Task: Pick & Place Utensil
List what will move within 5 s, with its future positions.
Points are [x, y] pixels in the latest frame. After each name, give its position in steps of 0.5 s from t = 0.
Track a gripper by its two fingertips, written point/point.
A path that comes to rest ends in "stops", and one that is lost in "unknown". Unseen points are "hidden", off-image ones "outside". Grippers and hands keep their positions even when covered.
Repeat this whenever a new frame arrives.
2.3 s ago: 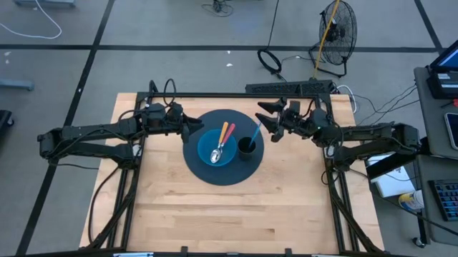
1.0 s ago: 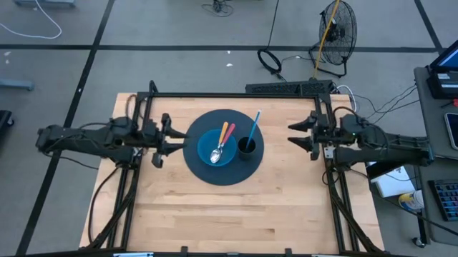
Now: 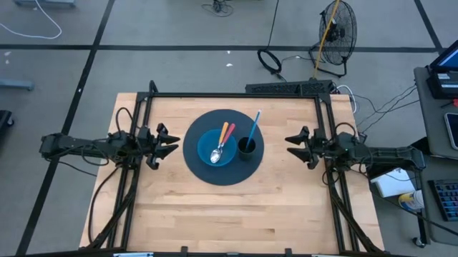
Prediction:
robot's left gripper: [181, 140]/[179, 146] [181, 152]/[179, 159] [170, 150]/[168, 158] [178, 156]/[177, 163] [179, 156]/[178, 162] [178, 152]/[177, 159] [179, 150]/[179, 157] stops
robot's right gripper: [286, 150]/[284, 141] [288, 153]/[285, 143] [292, 151]/[288, 141] [287, 154]/[285, 145] [284, 155]/[284, 147] [285, 160]/[283, 149] stops

